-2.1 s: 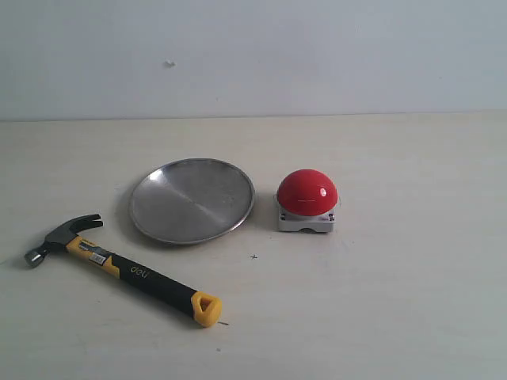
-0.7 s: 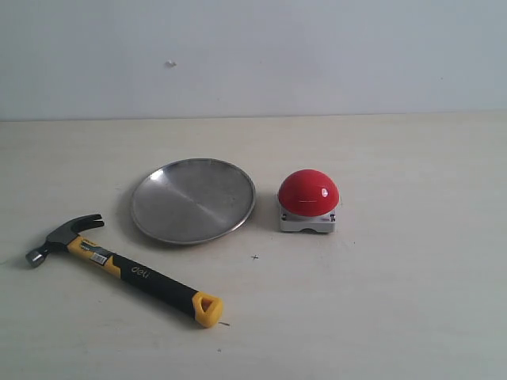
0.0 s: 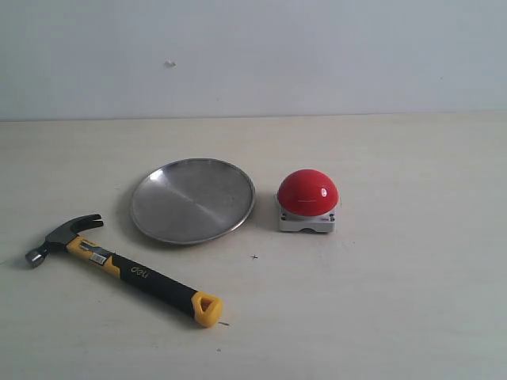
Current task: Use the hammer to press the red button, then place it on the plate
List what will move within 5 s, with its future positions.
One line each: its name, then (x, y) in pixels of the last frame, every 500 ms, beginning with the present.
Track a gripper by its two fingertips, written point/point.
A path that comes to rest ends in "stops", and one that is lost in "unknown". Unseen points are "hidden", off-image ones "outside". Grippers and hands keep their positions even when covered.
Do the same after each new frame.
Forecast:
robot's left gripper: outside outside outside outside (12, 192)/(13, 191) (113, 168)/(113, 168) (116, 158)/(116, 158) (134, 160)/(135, 159) (91, 229)/(91, 229) (82, 271)/(82, 270) (82, 255)/(107, 220)

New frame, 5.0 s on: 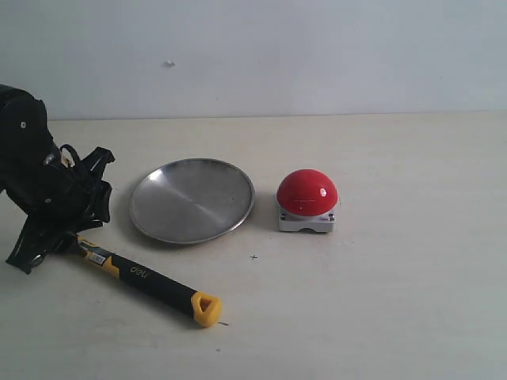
black and yellow claw hammer: (126, 270) (126, 270) (126, 270) (126, 270) (126, 270) (123, 274) (119, 278) (116, 281) (115, 282) (107, 286) (83, 286)
robot's left gripper: (82, 255)/(107, 220) (76, 267)/(100, 232) (75, 268)/(99, 236) (70, 264)/(95, 232) (77, 270)/(101, 238) (79, 262)/(98, 246) (75, 259)/(96, 245) (75, 259)/(96, 245) (75, 259)/(96, 245) (73, 258)/(95, 246) (70, 253)/(94, 246)

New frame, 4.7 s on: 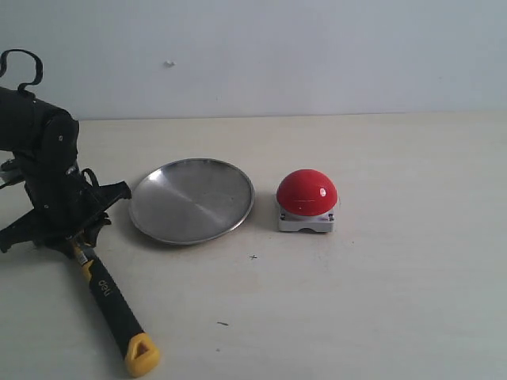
black and yellow claw hammer: (102, 288) (70, 285) (53, 284) (56, 283) (68, 273) (79, 258) (89, 247) (107, 233) (117, 222) (121, 216) (128, 210)
robot's left gripper: (71, 256)/(94, 246) (54, 233)/(80, 226) (39, 225)/(66, 218) (48, 222)/(73, 215) (57, 216)/(79, 207) (63, 201)/(80, 190) (61, 193)/(75, 182) (86, 192)/(97, 179) (87, 174)/(96, 161) (91, 164)/(99, 150) (95, 158)/(102, 144)
robot's right gripper: outside outside outside outside outside outside outside outside outside (410, 52)/(410, 52) (345, 30)/(345, 30)

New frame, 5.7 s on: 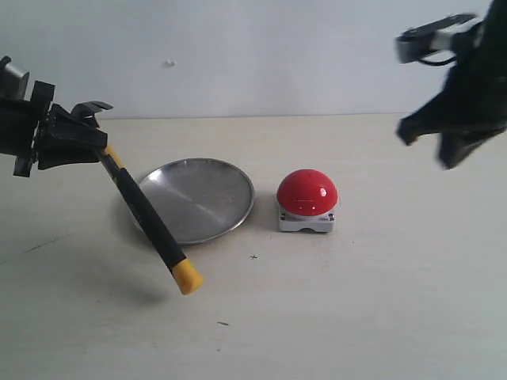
black and yellow claw hammer: (138, 200) (139, 199) (139, 198) (139, 198) (139, 197) (139, 197) (139, 197) (139, 197) (138, 192) (140, 184) (157, 164)
robot's right gripper: (441, 165)/(442, 165) (196, 186)/(217, 182) (145, 216)/(182, 196) (144, 245)/(179, 224) (140, 243)/(173, 225) (138, 243)/(170, 227) (136, 246)/(167, 230) (148, 251)/(174, 236) (150, 250)/(164, 242) (145, 224)/(159, 217) (163, 202)/(178, 195)

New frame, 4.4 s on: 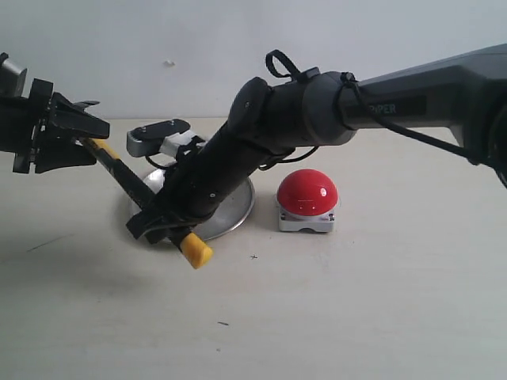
black and yellow claw hammer: (136, 188) (153, 168) (209, 134) (306, 125) (382, 160) (421, 152) (473, 154) (453, 155) (407, 156) (365, 155) (335, 148)
robot's left gripper: (101, 158)/(114, 133) (98, 165)/(112, 141) (77, 127)/(77, 127) (0, 144)/(1, 144) outside outside stops
robot's right gripper: (146, 234)/(161, 227) (156, 206)/(171, 200) (212, 151)/(228, 145) (312, 166)/(332, 159) (376, 223)/(398, 216) (433, 201)/(456, 193) (490, 205)/outside (430, 220)/(454, 215) (380, 250)/(402, 246) (369, 160)/(392, 155) (360, 276)/(380, 269)

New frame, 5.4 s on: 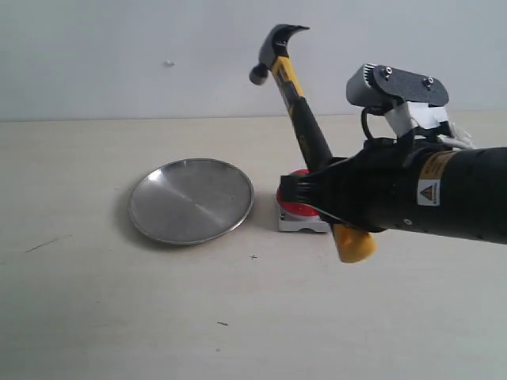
black and yellow claw hammer: (311, 142) (246, 137) (197, 157) (181, 183) (178, 194) (186, 194) (186, 194) (184, 196) (182, 198) (184, 200) (185, 201)
robot's right gripper: (295, 191)/(314, 192) (214, 177)/(227, 186) (171, 177)/(183, 187) (159, 203)/(169, 213) (150, 209)/(160, 220) (162, 207)/(174, 217) (163, 211)/(175, 221) (159, 213)/(171, 223) (156, 215)/(168, 226) (150, 213)/(169, 228) (148, 211)/(180, 233)

